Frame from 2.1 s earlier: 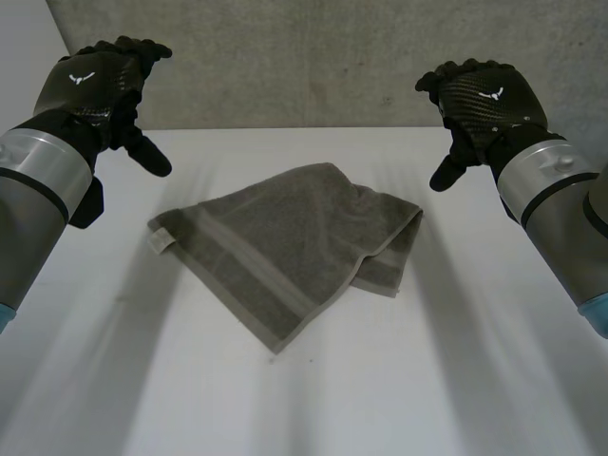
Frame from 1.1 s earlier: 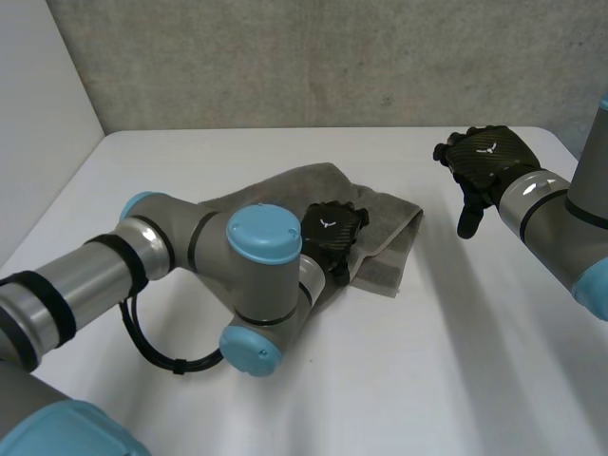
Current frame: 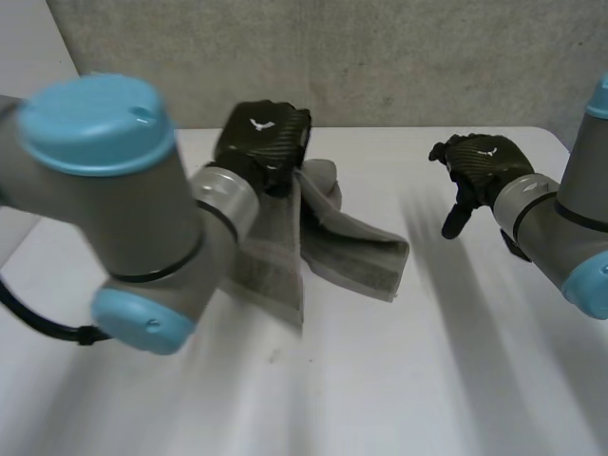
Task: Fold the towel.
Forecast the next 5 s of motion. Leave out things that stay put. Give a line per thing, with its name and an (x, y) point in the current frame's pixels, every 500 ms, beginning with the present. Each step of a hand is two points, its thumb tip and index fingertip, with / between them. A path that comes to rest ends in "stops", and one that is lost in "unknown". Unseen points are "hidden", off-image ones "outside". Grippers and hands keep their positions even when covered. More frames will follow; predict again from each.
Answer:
gray towel: (285, 238) (274, 233) (312, 215) (329, 245) (324, 272) (326, 272) (323, 272) (320, 97) (313, 158) (305, 219) (309, 244)
left robot hand: (284, 190)/(302, 160) (243, 185)/(260, 157) (204, 194)/(221, 168) (208, 257)/(226, 202) (223, 303)/(236, 241) (225, 317)/(227, 276) (177, 283)/(189, 255) (145, 33)/(163, 9) (152, 144)/(169, 119) (159, 254)/(175, 228) (151, 290)/(167, 264)
right robot hand: (447, 236)/(431, 158) (376, 259)/(378, 216) (403, 177)/(397, 146) (422, 191)/(403, 154) (423, 239)/(402, 199) (436, 247)/(417, 209) (487, 276)/(457, 244) (508, 24)/(494, 0) (488, 138)/(469, 112) (467, 252)/(445, 225) (482, 281)/(457, 250)

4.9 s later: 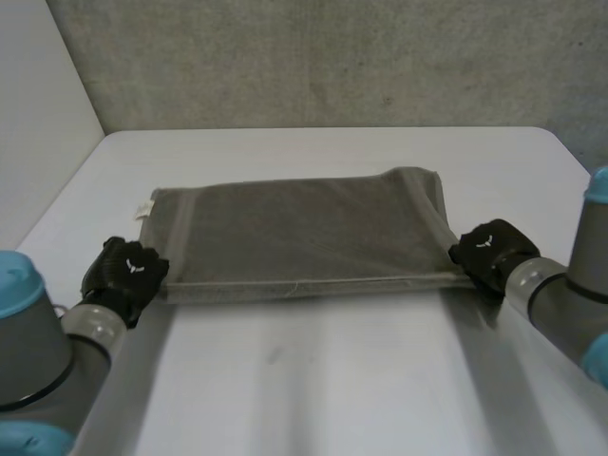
gray towel: (306, 239) (320, 262) (321, 251) (313, 217) (315, 221) (330, 281) (318, 260) (313, 263) (313, 263) (324, 264) (411, 274)
left robot hand: (150, 294)/(165, 269) (157, 271)/(174, 246) (161, 251)/(178, 225) (163, 232)/(179, 205) (152, 247)/(171, 218) (121, 313)/(148, 279) (164, 236)/(179, 212) (150, 227)/(172, 178) (139, 253)/(162, 184) (134, 267)/(158, 190) (131, 267)/(156, 189)
right robot hand: (480, 287)/(453, 256) (492, 255)/(470, 228) (486, 236)/(465, 208) (468, 226)/(446, 194) (480, 238)/(453, 204) (539, 282)/(500, 247) (455, 218)/(440, 190) (472, 203)/(443, 142) (497, 260)/(476, 214) (525, 278)/(506, 246) outside

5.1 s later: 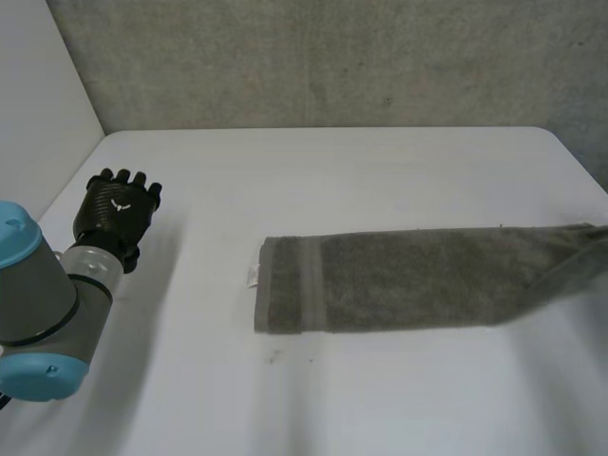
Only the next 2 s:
gray towel: (432, 276) (373, 276) (353, 279) (348, 280) (325, 281)
left robot hand: (130, 267)/(156, 188) (133, 269)/(159, 190) (148, 272)/(177, 191) (186, 271)/(220, 190) (184, 274)/(218, 192)
right robot hand: outside (310, 281)/(275, 243) (328, 315)/(279, 259) (443, 314)/(417, 259) (353, 261)/(327, 211)

